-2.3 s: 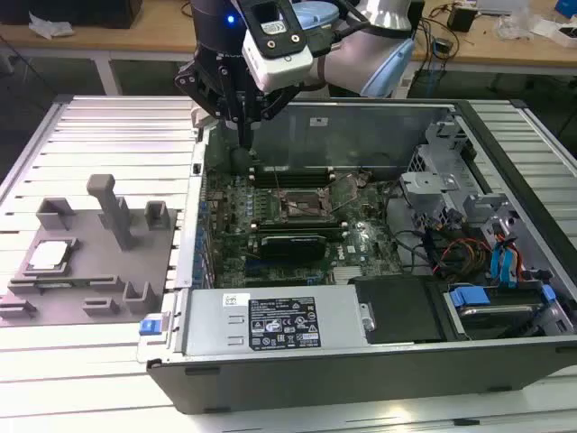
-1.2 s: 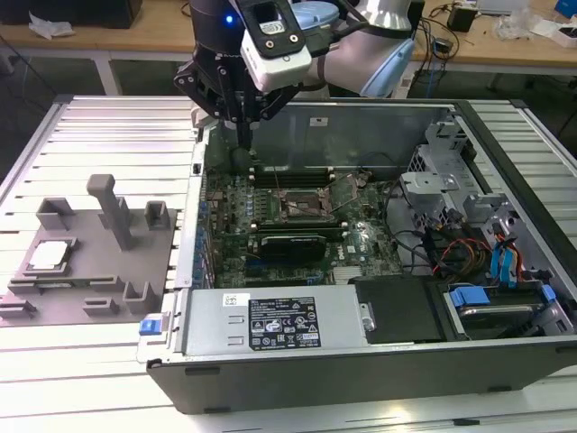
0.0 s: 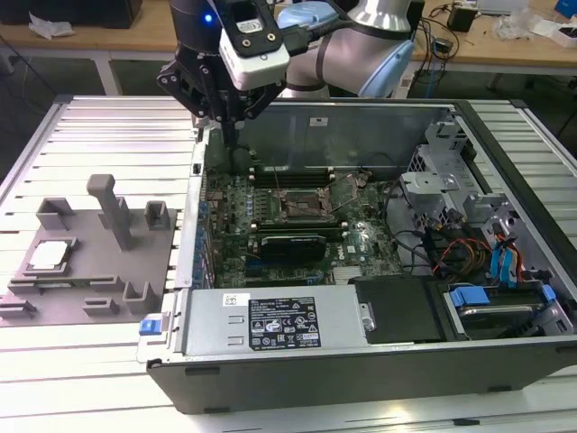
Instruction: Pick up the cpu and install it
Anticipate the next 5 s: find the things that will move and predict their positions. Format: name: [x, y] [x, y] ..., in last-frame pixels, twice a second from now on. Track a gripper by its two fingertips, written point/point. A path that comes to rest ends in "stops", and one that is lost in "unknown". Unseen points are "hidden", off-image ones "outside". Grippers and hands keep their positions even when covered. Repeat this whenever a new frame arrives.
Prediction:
gripper: [231, 145]/[231, 145] [224, 145]/[223, 145] [216, 144]/[215, 144] [207, 144]/[207, 144] [197, 144]/[197, 144] [178, 143]/[178, 143] [162, 143]/[162, 143] [150, 142]/[149, 142] [135, 141]/[135, 141] [119, 141]/[118, 141] [111, 143]/[110, 143]

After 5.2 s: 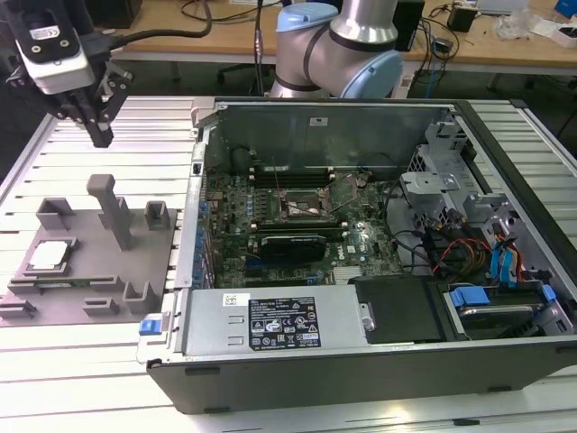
gripper: [106, 145]/[106, 145] [92, 151]/[92, 151] [82, 155]/[82, 155] [70, 160]/[69, 160] [60, 168]/[59, 168] [58, 177]/[57, 177] [56, 185]/[56, 185] [52, 189]/[52, 189] stops

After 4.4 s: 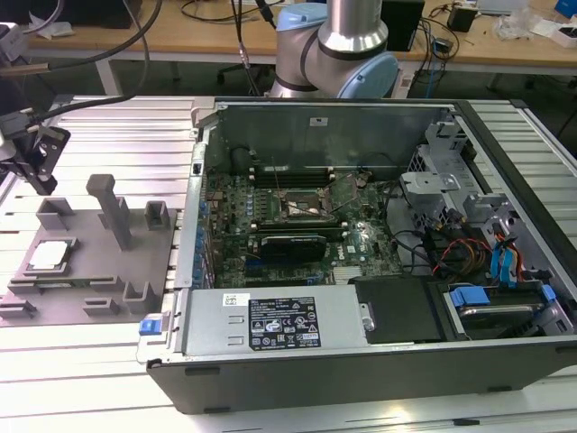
gripper: [50, 192]/[49, 192] [50, 192]/[49, 192] [49, 193]/[49, 193] [45, 200]/[44, 200] [45, 208]/[45, 208] [45, 215]/[45, 215] [46, 223]/[45, 223] [46, 233]/[45, 233] [47, 239]/[46, 239] [46, 243]/[46, 243] [46, 248]/[45, 248]

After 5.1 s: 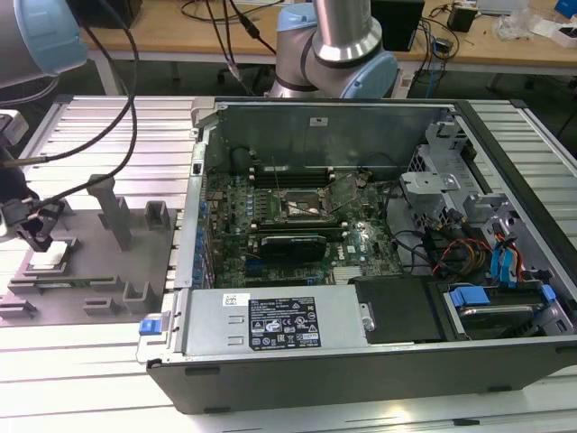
gripper: [46, 249]/[46, 249] [47, 252]/[46, 252] [47, 253]/[46, 253] [47, 253]/[47, 253] [54, 254]/[40, 253] [61, 253]/[31, 252] [65, 254]/[31, 253] [67, 255]/[33, 255] stops

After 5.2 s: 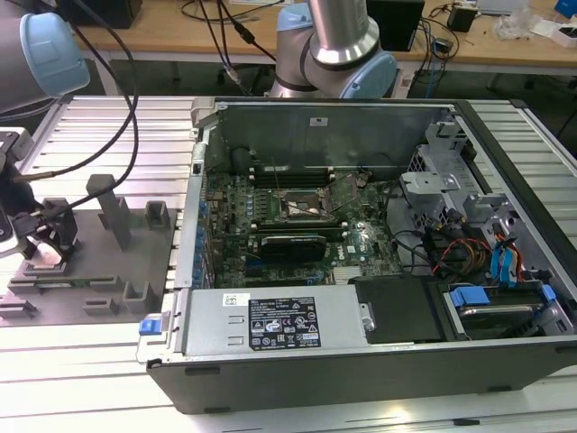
square silver CPU: [49, 254] [49, 254] [48, 254] [46, 252] [44, 250] [42, 247] [37, 243] [33, 239] [29, 235] [25, 231] [21, 226]
gripper: [69, 256]/[36, 256] [69, 256]/[36, 256] [68, 256]/[36, 256] [67, 255]/[37, 255] [64, 252]/[34, 251] [62, 248]/[31, 248] [59, 244]/[28, 244] [55, 239]/[24, 239] [52, 235]/[20, 235] [49, 231]/[17, 231] [46, 227]/[13, 227]

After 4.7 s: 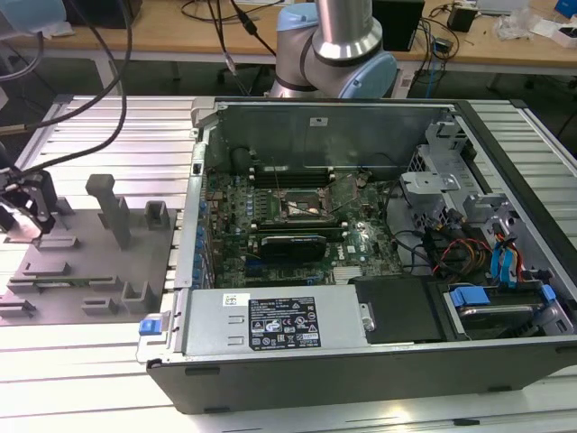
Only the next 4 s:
square silver CPU: [23, 229] [19, 224] [14, 219] [10, 215] [6, 211] [3, 207] [0, 203] hidden hidden
gripper: [48, 230]/[16, 230] [45, 225]/[12, 225] [41, 219]/[7, 219] [38, 215]/[4, 215] [35, 211]/[0, 211] [32, 207]/outside [29, 203]/outside [24, 196]/outside [19, 190]/outside

